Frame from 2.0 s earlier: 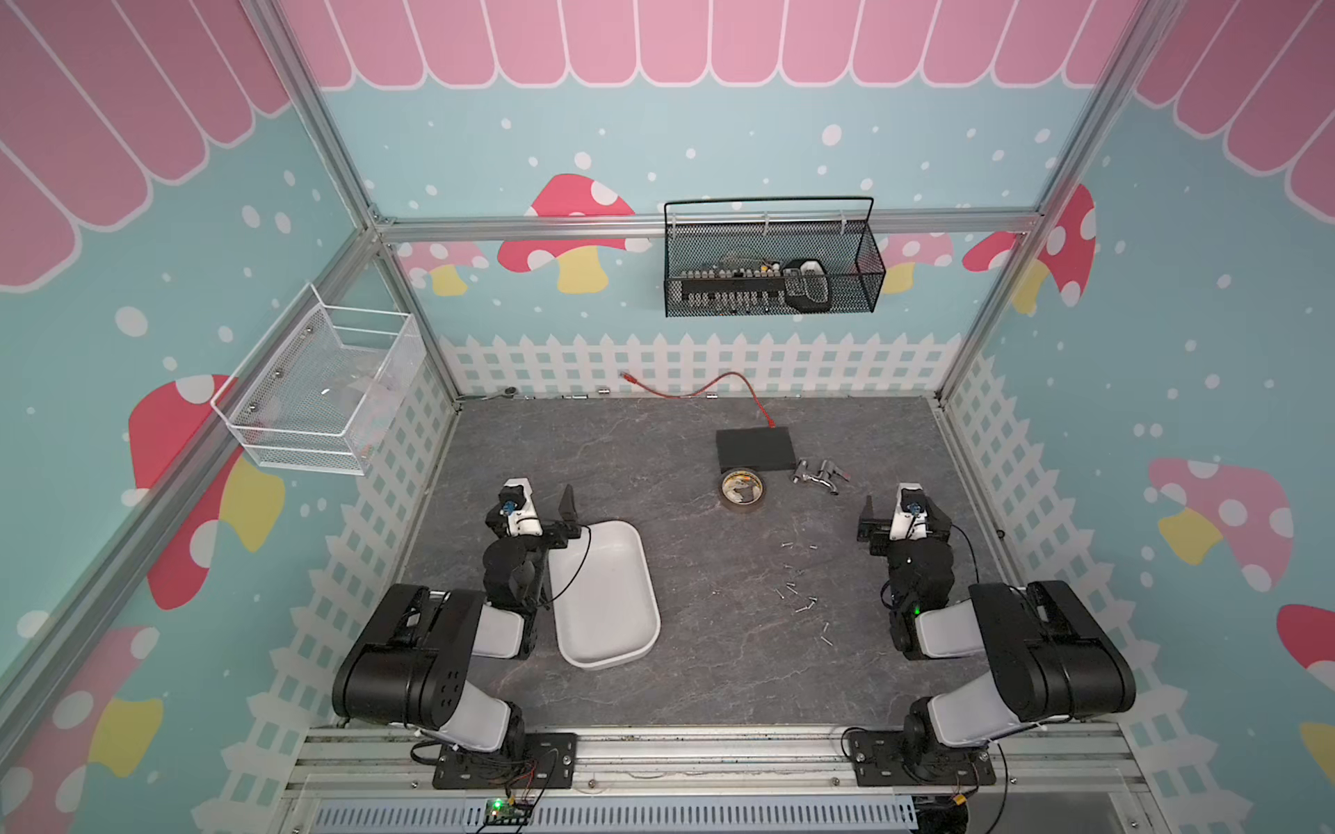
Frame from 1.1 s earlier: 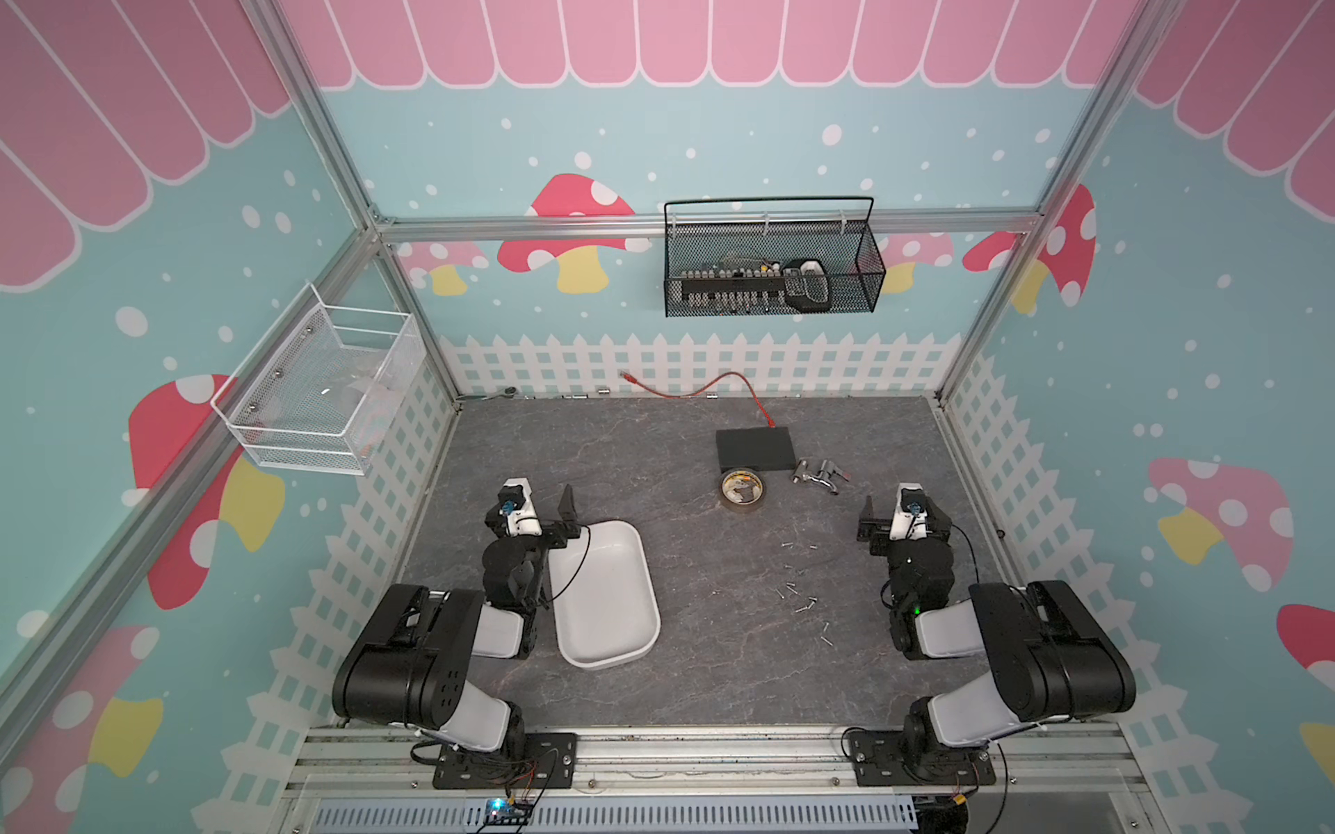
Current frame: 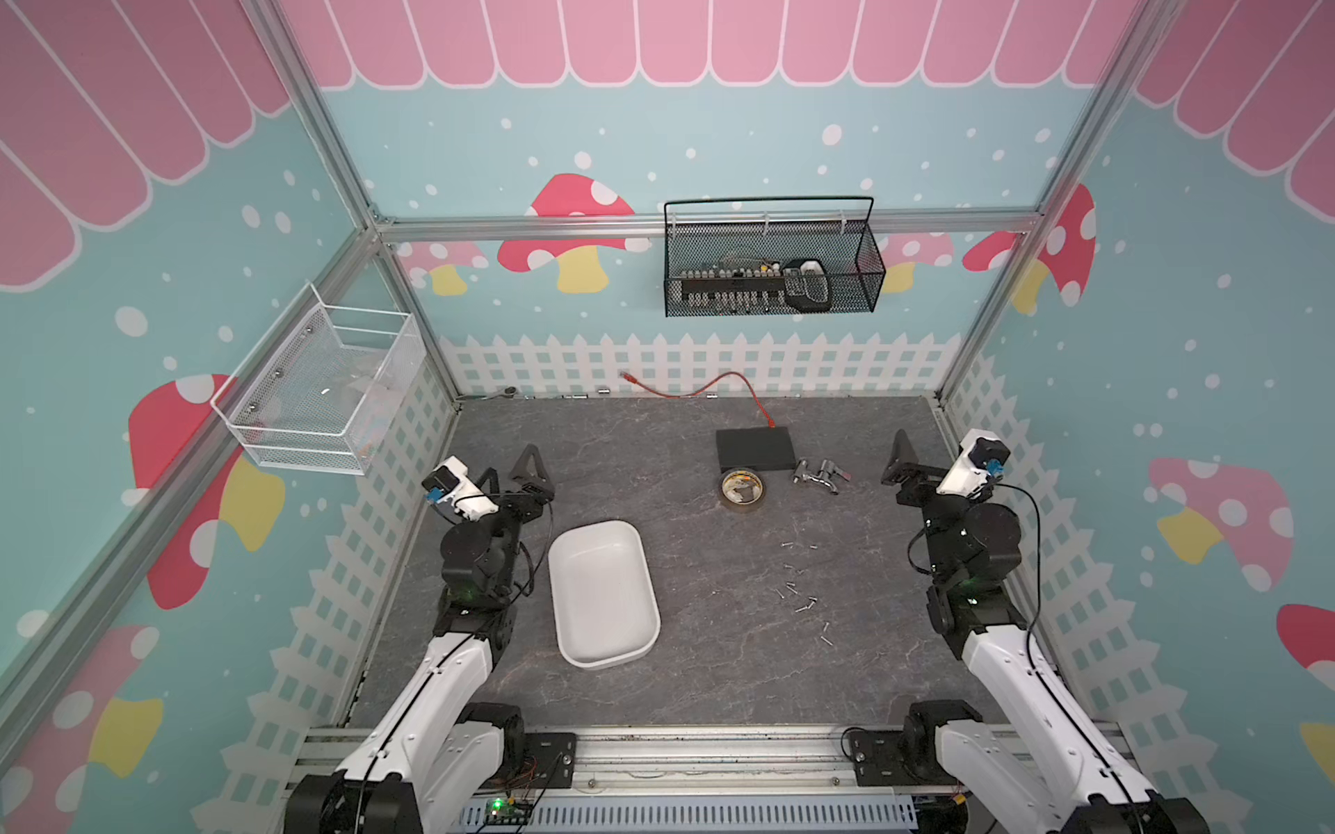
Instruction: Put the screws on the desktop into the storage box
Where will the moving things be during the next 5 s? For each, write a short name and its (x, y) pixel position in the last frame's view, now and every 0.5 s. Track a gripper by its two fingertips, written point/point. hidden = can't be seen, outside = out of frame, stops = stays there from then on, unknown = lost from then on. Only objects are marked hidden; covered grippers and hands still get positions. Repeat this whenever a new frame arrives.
small silver screw: (788, 546) (788, 546) (788, 546) (788, 546) hidden hidden hidden hidden hidden hidden (622, 590)
left gripper: (488, 467)/(534, 446) (530, 492)/(567, 486) (551, 505)/(582, 507) stops
right gripper: (901, 432)/(945, 461) (816, 548)/(824, 528) (788, 540)/(795, 521) (778, 534)/(797, 534) (776, 547)/(795, 547) (778, 550)/(795, 550) (782, 552)/(792, 550) (786, 551)/(793, 549) (754, 542)/(759, 540) (672, 542)/(676, 537) (617, 582)/(624, 571)

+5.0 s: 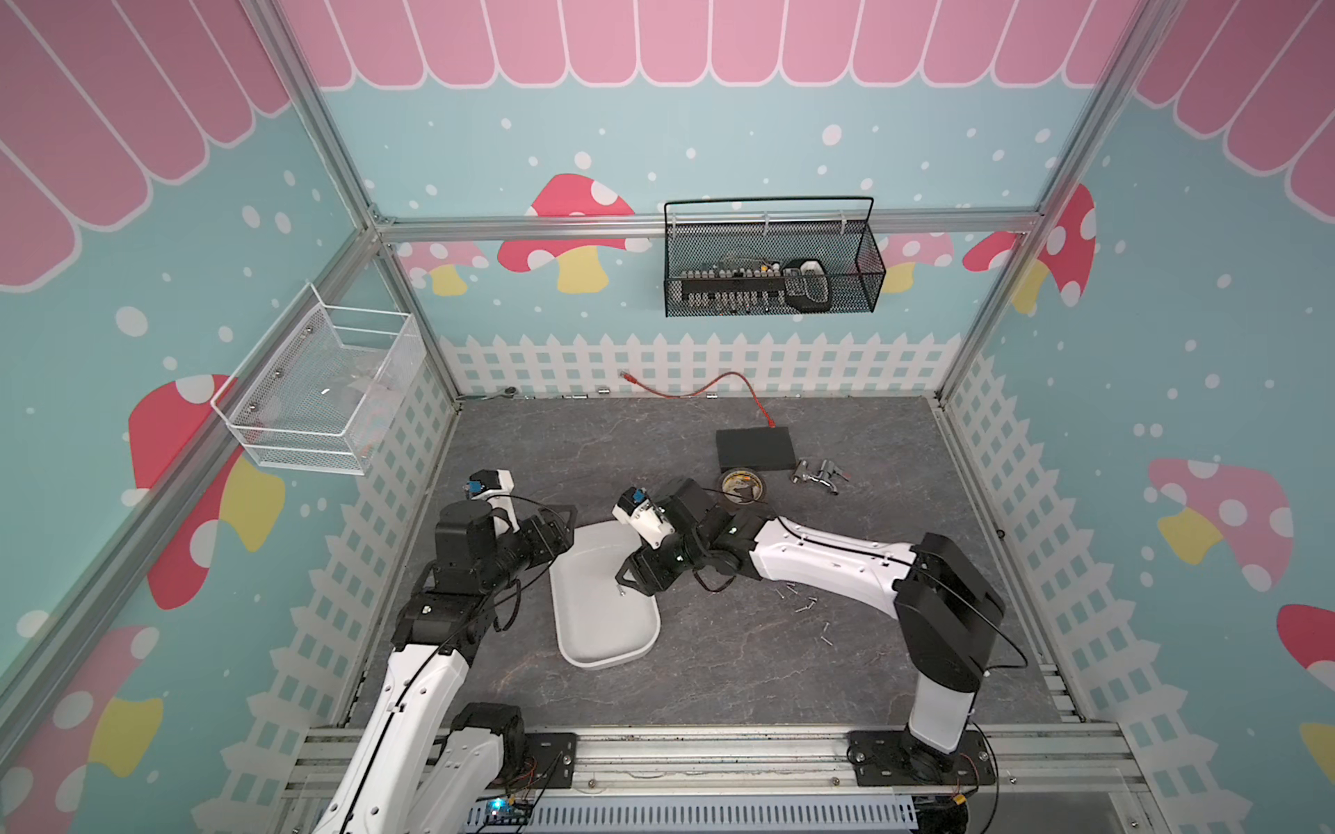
left gripper: (547, 511)/(576, 509) (631, 534)/(656, 532) (715, 558)/(737, 556) (799, 582)/(818, 580) (790, 575)/(807, 578) (785, 571)/(800, 577) (788, 571)/(796, 576) (788, 569)/(795, 573) (763, 563)/(770, 567) (728, 579)/(740, 580) (784, 582)/(800, 582)
right gripper: (617, 582)/(624, 571) (693, 575)/(699, 561) (769, 568)/(774, 550) (845, 561)/(849, 540) (840, 560)/(844, 539) stops

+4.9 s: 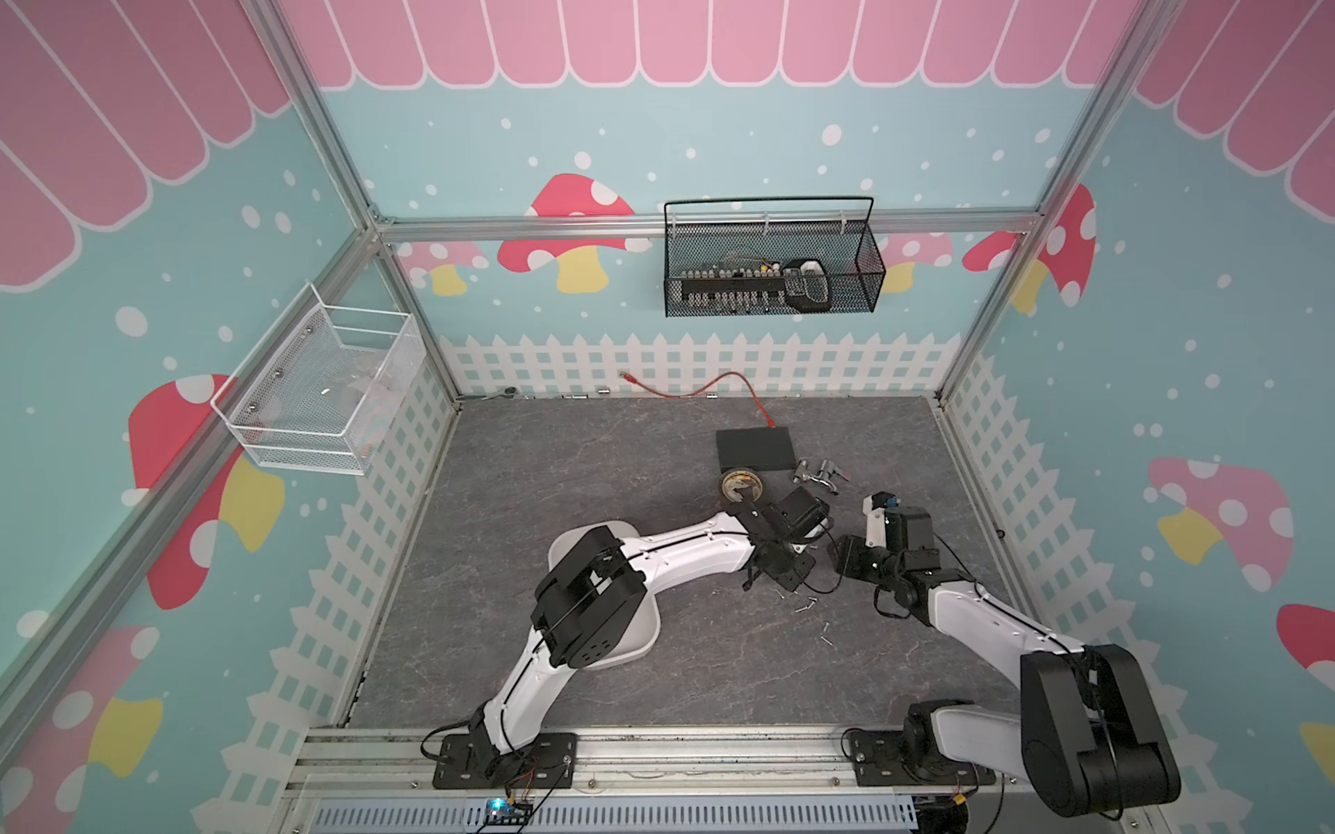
left gripper: (784, 582)/(801, 582) (781, 583)/(798, 583) (782, 584)/(795, 584) (786, 584)/(793, 584) (738, 582)/(745, 582) (687, 580)/(693, 580) (635, 578)/(642, 578) (675, 604)/(689, 604) (674, 613)/(692, 613) (678, 609)/(690, 609) (686, 605)/(693, 605)
right gripper: (832, 561)/(837, 540) (831, 561)/(835, 540) (830, 561)/(834, 540) (828, 561)/(832, 540) (818, 563)/(823, 542) (808, 565)/(812, 544) stops

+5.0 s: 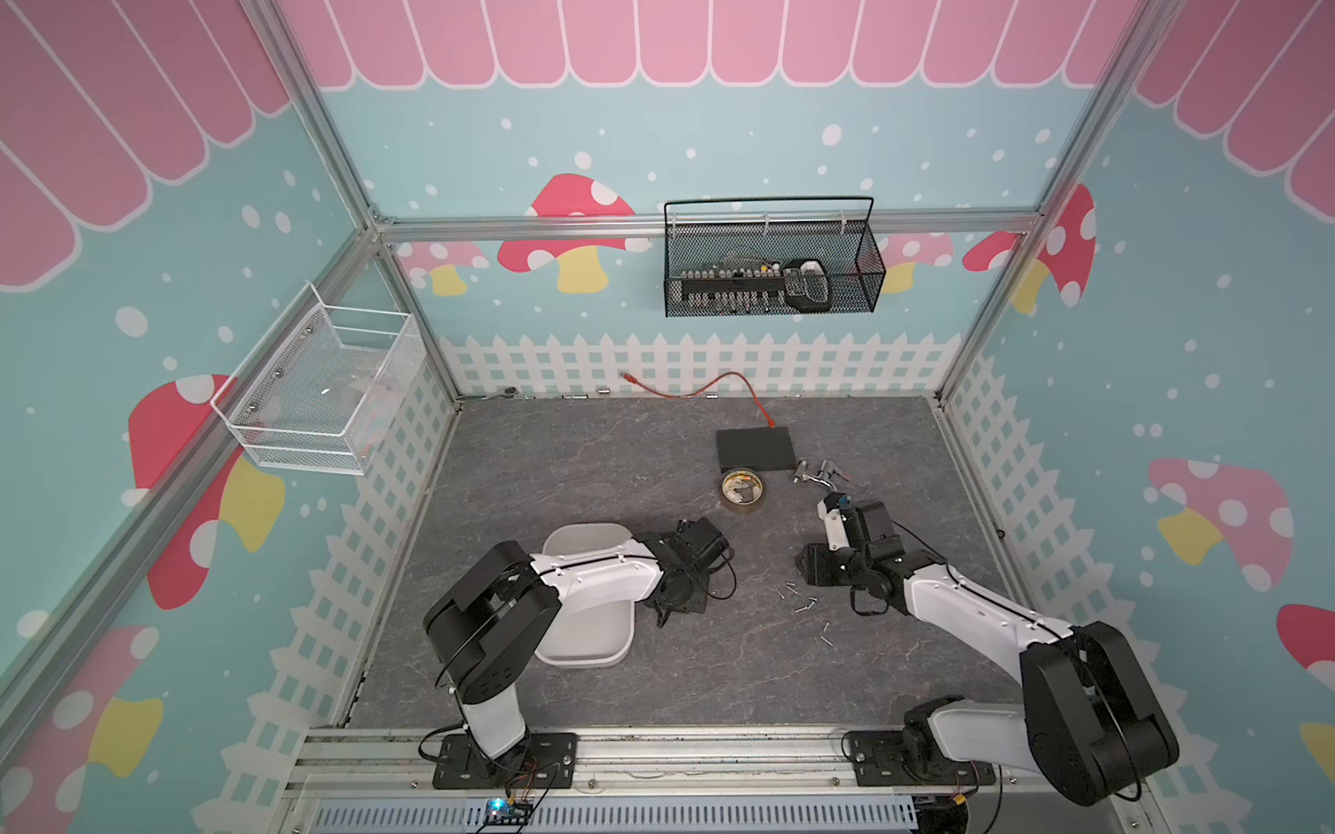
left gripper: (686, 605)/(693, 605) (688, 596)/(695, 596) (659, 585)/(666, 584) (629, 574)/(638, 572) (622, 564)/(631, 570) stops
right gripper: (799, 569)/(803, 548) (799, 569)/(803, 548) (799, 569)/(803, 548) (799, 569)/(803, 548) (795, 585)/(800, 564) (791, 607)/(795, 586) (787, 617)/(793, 598) (789, 612)/(793, 596) (790, 609)/(794, 597) (785, 611)/(791, 600) (779, 614)/(785, 602)

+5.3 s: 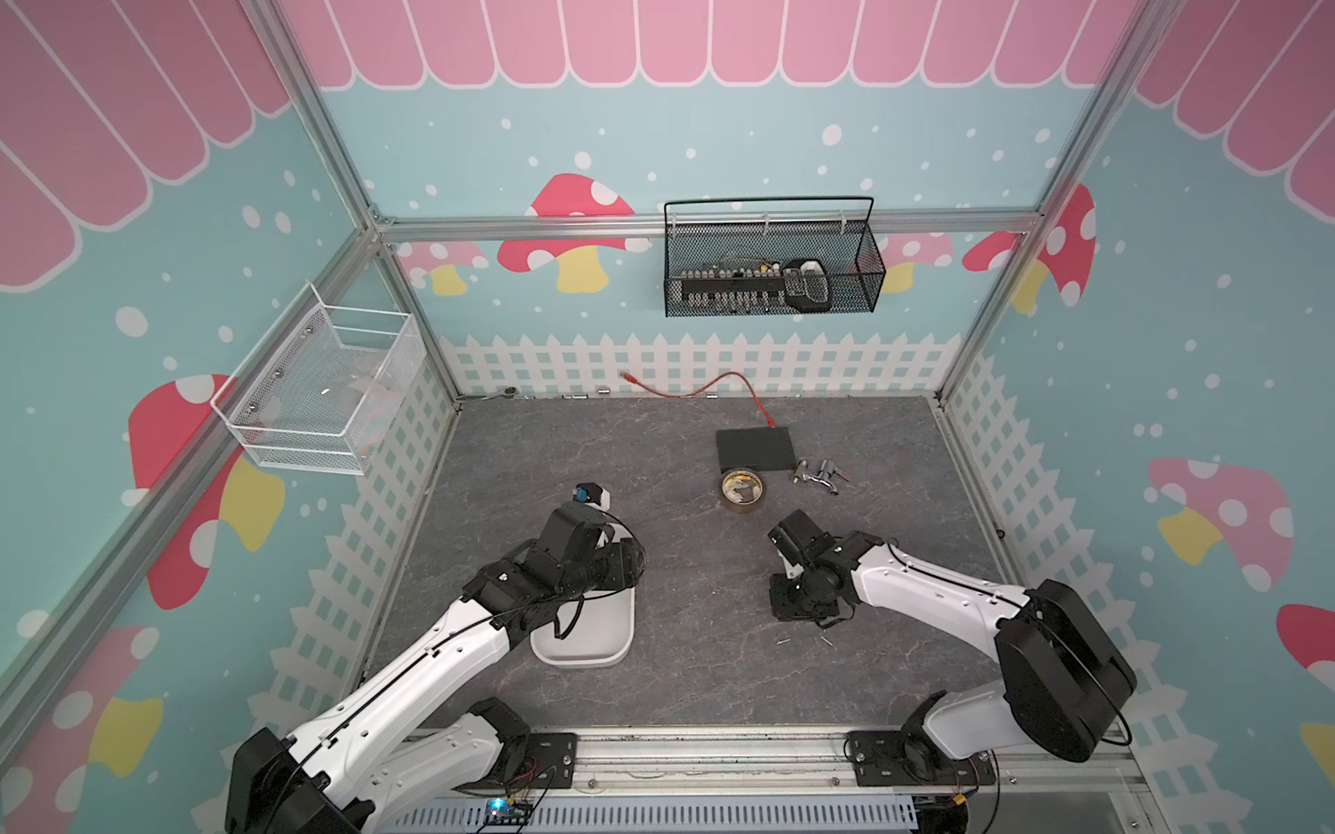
small silver screw: (784, 640) (784, 640) hidden hidden hidden hidden hidden hidden (617, 632) stops
left gripper: (630, 561)/(638, 578) (630, 561)/(638, 578) (630, 561)/(638, 578) (630, 561)/(638, 578) (630, 561)/(638, 578) (629, 559)/(637, 576) (621, 554)/(630, 571) (588, 553)/(599, 569) (592, 553)/(603, 569) (607, 547)/(615, 564) (673, 564)/(677, 584)
right gripper: (774, 615)/(778, 600) (761, 624)/(755, 607) (782, 643)/(762, 634) (800, 663)/(783, 659) (796, 661)/(783, 657) (782, 646)/(776, 643) (745, 617)/(739, 615) (605, 588)/(601, 584) (613, 592)/(605, 580) (741, 593)/(732, 576) (805, 595)/(803, 575)

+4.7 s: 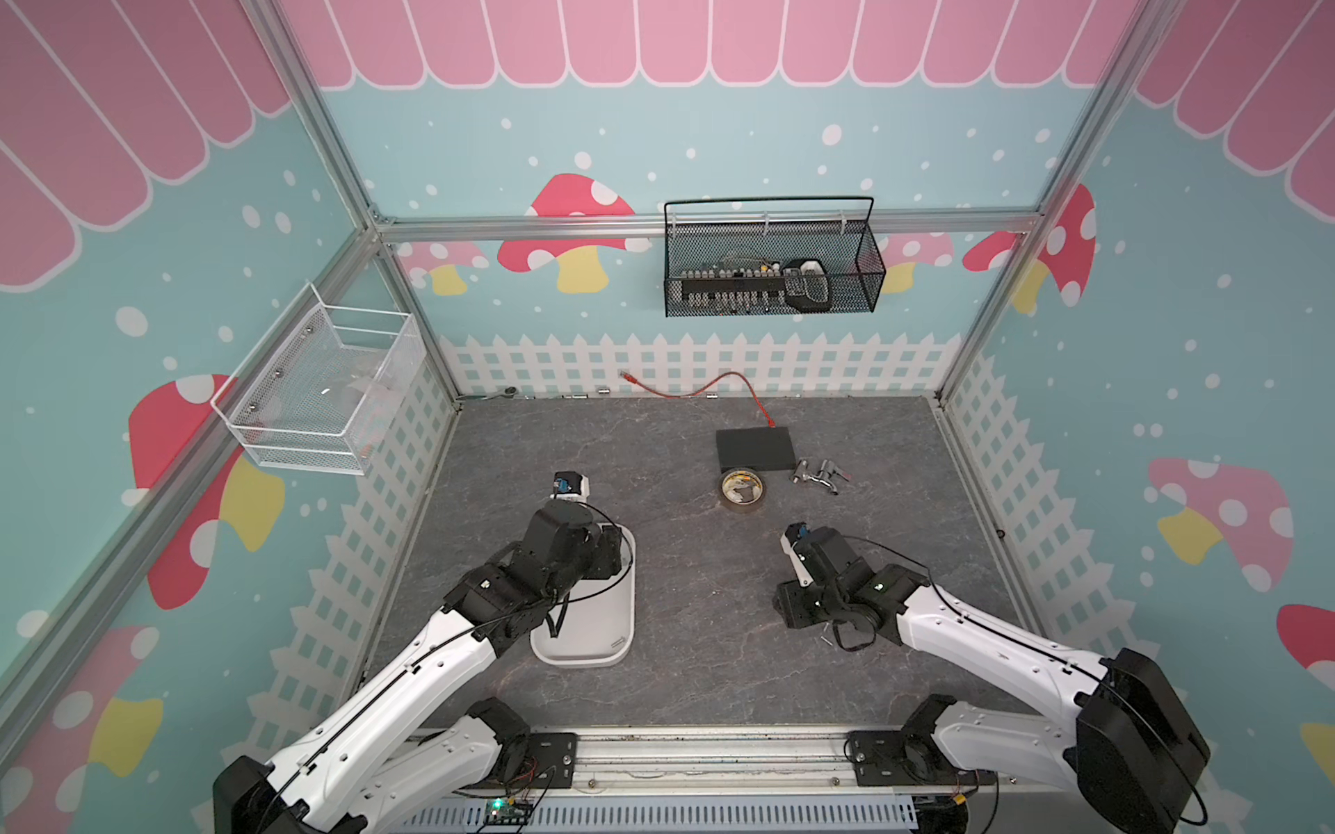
small silver screw: hidden (784, 596) hidden hidden hidden hidden hidden hidden hidden hidden (607, 586)
left gripper: (611, 546)/(620, 563) (713, 575)/(715, 598) (756, 585)/(763, 602) (784, 592)/(795, 605) (783, 596)/(798, 605) (777, 600)/(794, 608) (778, 602)/(789, 609) (778, 603)/(786, 608) (773, 590)/(779, 594) (640, 572)/(647, 573) (602, 571)/(620, 571)
right gripper: (780, 615)/(774, 596) (822, 582)/(822, 561) (832, 569)/(834, 548) (837, 561)/(841, 540) (833, 561)/(837, 540) (832, 561)/(837, 540) (832, 561)/(837, 540) (830, 561)/(834, 540) (827, 561)/(831, 540) stops

